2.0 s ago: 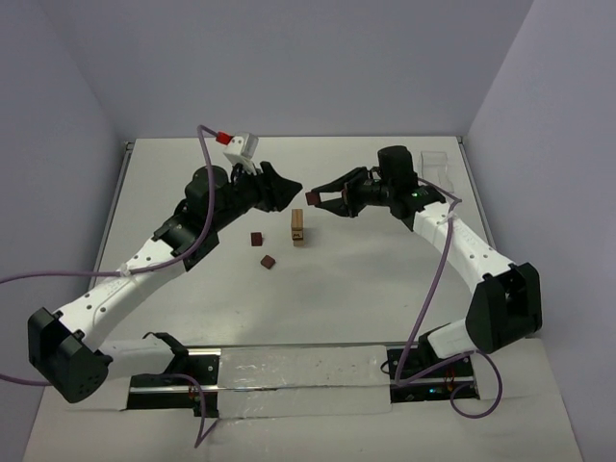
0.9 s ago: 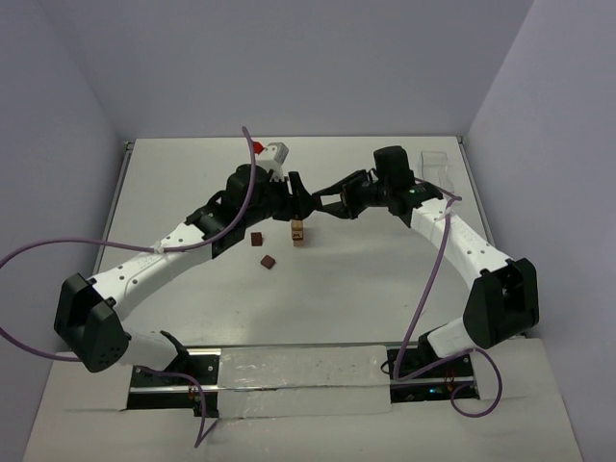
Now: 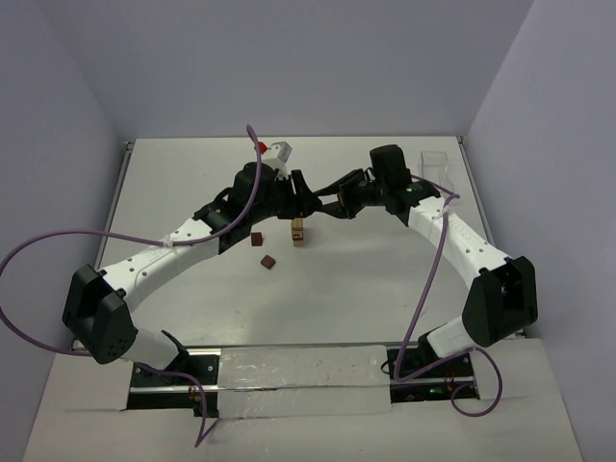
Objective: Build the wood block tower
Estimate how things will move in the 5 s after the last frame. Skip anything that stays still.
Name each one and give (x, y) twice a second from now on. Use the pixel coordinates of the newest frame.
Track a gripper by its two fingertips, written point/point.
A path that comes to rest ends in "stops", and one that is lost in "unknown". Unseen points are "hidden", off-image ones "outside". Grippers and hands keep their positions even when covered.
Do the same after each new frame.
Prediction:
dark brown wooden cube: hidden hidden (313, 202) (295, 204) (296, 207) (297, 212) stops
robot's left gripper: (306, 202)/(321, 202) (308, 202)/(318, 202) (308, 202)/(317, 201) (289, 204)/(299, 205) (286, 213)/(296, 213) (292, 213)/(301, 213) stops
robot's right gripper: (311, 196)/(315, 208) (311, 196)/(314, 208) (306, 184)/(316, 216) (328, 168)/(342, 196) (353, 158)/(380, 171) (355, 161)/(382, 174) (353, 161)/(380, 174) stops

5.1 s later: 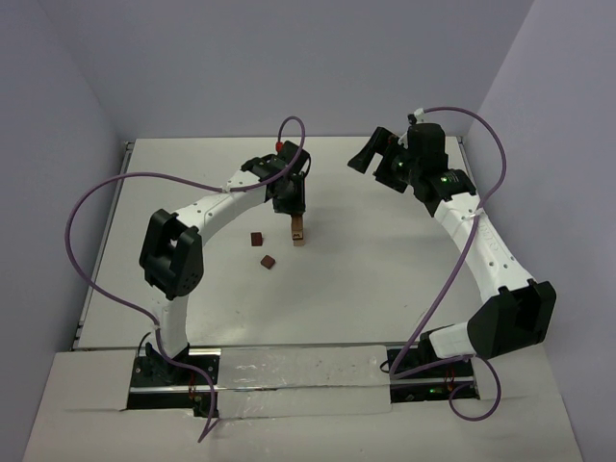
robot's left gripper: (292, 213)/(301, 212) (292, 213)/(301, 212) (292, 213)/(302, 212) (289, 212)/(302, 211) (283, 211)/(314, 211) (236, 166)/(266, 165) (172, 192)/(202, 181) (169, 190)/(198, 178) (175, 190)/(203, 178) stops
robot's right gripper: (351, 162)/(376, 176) (350, 162)/(375, 176) (349, 163)/(375, 177) (349, 163)/(374, 177) (349, 163)/(374, 177) (337, 186)/(364, 184) (262, 262)/(274, 248) (266, 278)/(279, 265) (264, 279)/(281, 261) (260, 278)/(275, 260) (260, 275)/(275, 257)

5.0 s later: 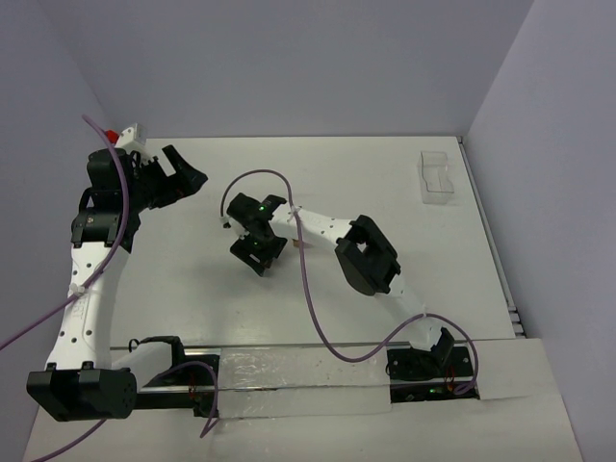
dark brown wooden cube: (268, 262) hidden hidden hidden hidden hidden hidden (297, 221) stops
robot's left gripper: (177, 187)/(205, 176) (177, 186)/(205, 175) (173, 185)/(201, 173) (169, 185)/(196, 172) (163, 186)/(190, 170) stops
robot's right gripper: (261, 274)/(275, 257) (263, 274)/(274, 255) (264, 269)/(270, 256) (268, 274)/(273, 266) (274, 240)/(284, 236) (303, 223)/(313, 222) (296, 222)/(307, 222) stops

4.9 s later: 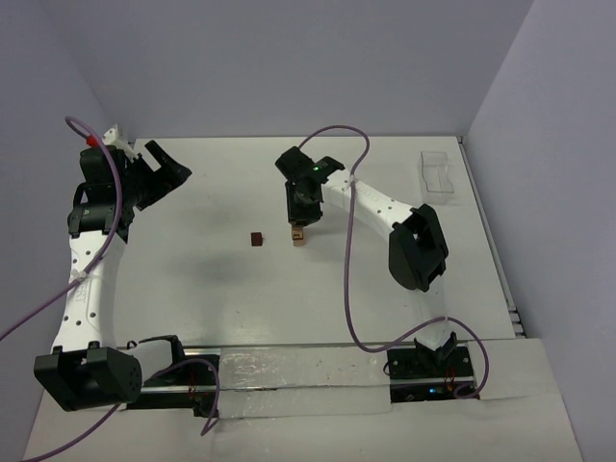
robot's right gripper: (295, 224)/(305, 223) (295, 224)/(305, 223) (291, 224)/(308, 223) (283, 225)/(313, 224) (281, 218)/(310, 217) (285, 220)/(314, 219) (285, 226)/(314, 225) (285, 227)/(311, 226) stops

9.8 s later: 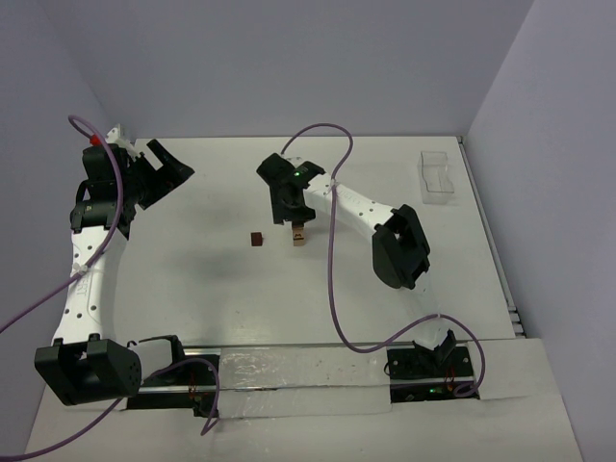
robot's left gripper: (167, 187)/(191, 170) (167, 187)/(191, 170) (194, 210)/(220, 200) (236, 237)/(258, 235) (247, 233)/(267, 231) (247, 238)/(265, 237) (250, 239)/(261, 239) (252, 238)/(261, 238) (253, 212)/(258, 214) (252, 226)/(252, 233) (251, 229)/(250, 237)
robot's right gripper: (284, 222)/(304, 220) (285, 223)/(307, 221) (282, 202)/(314, 198) (299, 189)/(334, 182) (307, 186)/(342, 180) (309, 185)/(343, 179) (310, 185)/(344, 180) (309, 186)/(342, 181) (295, 198)/(320, 191) (289, 210)/(292, 204) (275, 225)/(274, 219)

